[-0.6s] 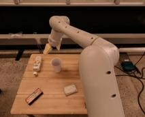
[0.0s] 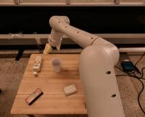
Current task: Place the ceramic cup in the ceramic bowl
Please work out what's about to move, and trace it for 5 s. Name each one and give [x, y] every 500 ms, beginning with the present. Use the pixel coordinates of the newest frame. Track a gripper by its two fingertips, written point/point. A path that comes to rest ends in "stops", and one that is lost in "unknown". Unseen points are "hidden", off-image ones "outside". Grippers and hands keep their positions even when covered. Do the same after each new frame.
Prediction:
robot's right gripper: [45, 56]/[57, 50] [45, 56]/[57, 50] [45, 56]/[57, 50] [45, 56]/[57, 50] [45, 56]/[57, 50] [46, 56]/[58, 51] [54, 59]/[66, 55] [55, 61]/[68, 57] [57, 62]/[69, 57] [57, 63]/[69, 58] [58, 65]/[67, 62]

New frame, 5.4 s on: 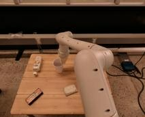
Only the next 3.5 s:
translucent white cup: [58, 65] [61, 61] [73, 59] [86, 57] [90, 57] [89, 60] [88, 62] [86, 63]
robot's right gripper: [61, 65]/[64, 64] [65, 60]/[66, 60] [77, 57]/[78, 57] [91, 57]/[91, 57] [90, 57]/[99, 57] [86, 58]/[96, 59] [84, 60]/[94, 60] [84, 57]/[94, 56]

